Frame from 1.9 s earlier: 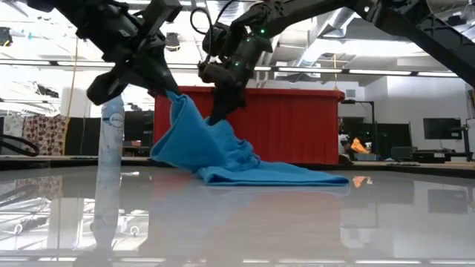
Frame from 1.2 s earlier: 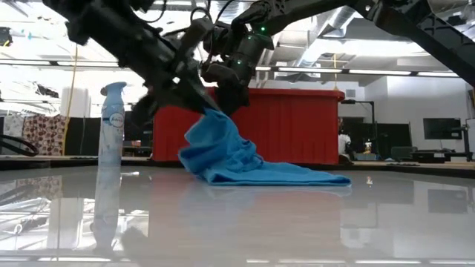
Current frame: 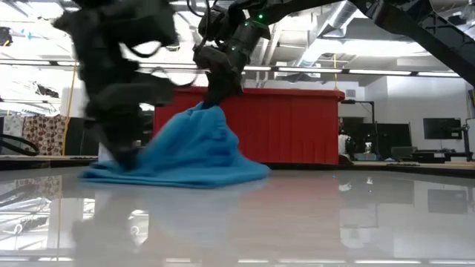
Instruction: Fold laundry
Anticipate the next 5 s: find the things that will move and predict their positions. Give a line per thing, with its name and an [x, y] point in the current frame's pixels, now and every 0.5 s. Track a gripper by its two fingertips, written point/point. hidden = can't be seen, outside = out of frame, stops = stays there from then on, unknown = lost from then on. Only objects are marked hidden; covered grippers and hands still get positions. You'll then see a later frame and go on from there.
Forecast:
blue towel: [186, 154] [175, 152] [191, 152] [205, 154] [209, 154] [213, 155] [214, 141] [211, 158] [202, 163] stops
robot's left gripper: [116, 175]/[116, 175] [121, 122]/[121, 122] [173, 78]/[173, 78] [208, 127]/[208, 127] [164, 183]/[164, 183] [137, 193]/[137, 193] [136, 193]/[136, 193] [136, 191]/[136, 191] [151, 153]/[151, 153] [145, 154]/[145, 154] [135, 151]/[135, 151]
robot's right gripper: [205, 110]/[206, 110] [202, 110]/[202, 110] [220, 118]/[221, 119] [223, 119]/[224, 119] [229, 121]/[229, 121] [237, 120]/[237, 120] [235, 74]/[235, 74] [248, 118]/[247, 118] [248, 134]/[248, 134] [250, 135]/[250, 135] [262, 136]/[258, 135]

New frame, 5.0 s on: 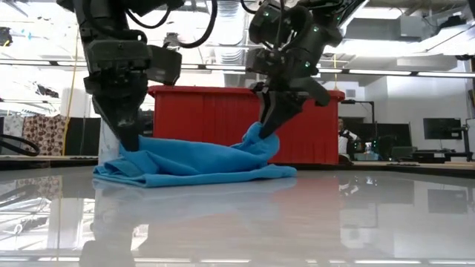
blue towel: [199, 162] [208, 158] [209, 156] [223, 162] [232, 164] [233, 164] [233, 164] [232, 164] [231, 164] [226, 163] [226, 162]
robot's left gripper: [135, 151]/[135, 151] [157, 129]/[157, 129] [160, 124]/[160, 124] [165, 121]/[155, 117] [185, 109]/[184, 105] [159, 143]/[161, 139] [156, 158]/[159, 155] [159, 161]/[159, 161] [158, 150]/[158, 150] [147, 144]/[147, 144] [148, 171]/[148, 171]
robot's right gripper: [262, 136]/[258, 135] [273, 131]/[268, 130] [281, 133]/[275, 132] [295, 138]/[288, 137] [308, 138]/[298, 137] [309, 138]/[291, 136] stops

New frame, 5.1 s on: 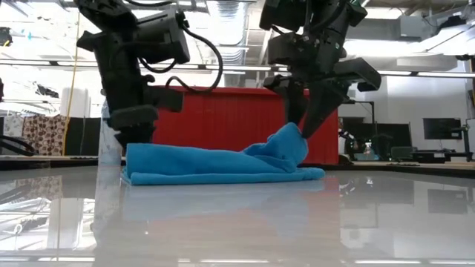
blue towel: [226, 162] [229, 162] [232, 162] [232, 164] [232, 165] [234, 165] [239, 166] [244, 167] stops
robot's left gripper: [146, 174]/[146, 174] [143, 176]/[143, 176] [147, 175]/[147, 175] [146, 176]/[146, 176] [146, 176]/[146, 176] [153, 174]/[153, 174] [145, 184]/[145, 184] [153, 178]/[153, 178] stops
robot's right gripper: [305, 136]/[288, 135] [311, 127]/[293, 127] [324, 127]/[304, 128] [332, 118]/[309, 120] [290, 124]/[293, 129] [294, 132]/[300, 138] [297, 148]/[305, 152] [278, 121]/[278, 126] [276, 161]/[271, 160] [275, 163]/[271, 162] [284, 178]/[279, 176]

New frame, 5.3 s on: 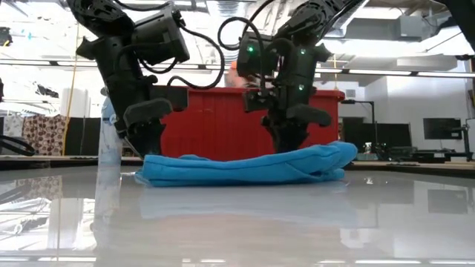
blue towel: [249, 167] [239, 164] [236, 163] [226, 161] [239, 165] [242, 166] [242, 166] [242, 166] [242, 166] [239, 166] [229, 165]
robot's left gripper: [156, 176]/[156, 176] [175, 144]/[175, 144] [166, 143]/[166, 143] [184, 120]/[185, 120] [213, 97]/[215, 93] [231, 131]/[230, 127] [226, 131]/[222, 130] [232, 155]/[228, 155] [225, 175]/[222, 175] [215, 178]/[219, 174] [206, 172]/[211, 168]
robot's right gripper: [279, 170]/[279, 170] [266, 151]/[266, 150] [260, 153]/[261, 154] [258, 150]/[262, 152] [288, 143]/[288, 150] [313, 125]/[318, 135] [331, 95]/[353, 105] [328, 119]/[354, 130] [327, 117]/[354, 130] [315, 121]/[342, 132] [290, 122]/[312, 133]

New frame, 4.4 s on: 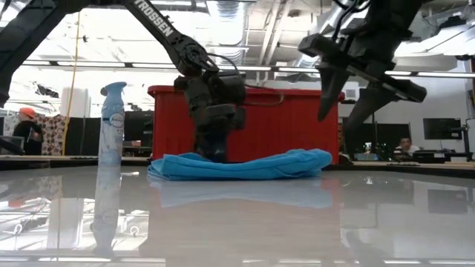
blue towel: [241, 166] [231, 166] [224, 165] [216, 166] [213, 166] [216, 166] [218, 166] [219, 166] [221, 166] [230, 158] [241, 149]
robot's left gripper: [213, 180]/[216, 177] [209, 172]/[214, 167] [202, 169]/[207, 164] [192, 170]/[196, 165] [198, 169]/[202, 164] [207, 169]/[211, 164] [209, 168]/[214, 164] [217, 167]/[221, 162] [222, 165]/[222, 165] [224, 149]/[224, 149] [236, 126]/[236, 126]
robot's right gripper: [318, 120]/[345, 131] [295, 120]/[317, 131] [278, 154]/[286, 158] [281, 164]/[284, 166] [265, 139]/[267, 140] [274, 140]/[292, 149] [263, 164]/[287, 175] [257, 183]/[282, 193] [273, 191]/[275, 192] [279, 159]/[281, 160] [275, 151]/[276, 152]

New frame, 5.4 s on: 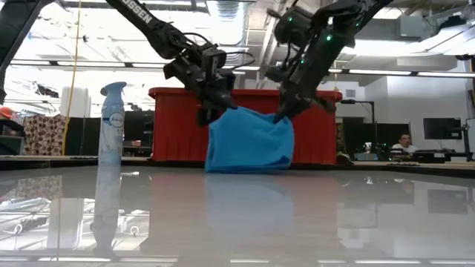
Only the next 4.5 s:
blue towel: [249, 141] [257, 140] [262, 140] [254, 144] [256, 143] [256, 138] [257, 130] [258, 121] [258, 114] [257, 112]
robot's left gripper: [238, 108]/[238, 108] [248, 107]/[248, 107] [244, 117]/[244, 117] [243, 123]/[243, 123] [246, 119]/[246, 119] [249, 119]/[249, 119] [243, 115]/[243, 115] [243, 99]/[243, 99] [248, 88]/[248, 88] [243, 88]/[243, 88]
robot's right gripper: [275, 123]/[276, 123] [278, 116]/[279, 116] [275, 119]/[276, 119] [265, 124]/[266, 124] [272, 121]/[272, 121] [266, 119]/[267, 119] [272, 119]/[273, 119] [275, 102]/[276, 102] [276, 98]/[277, 97] [275, 97]/[277, 97]

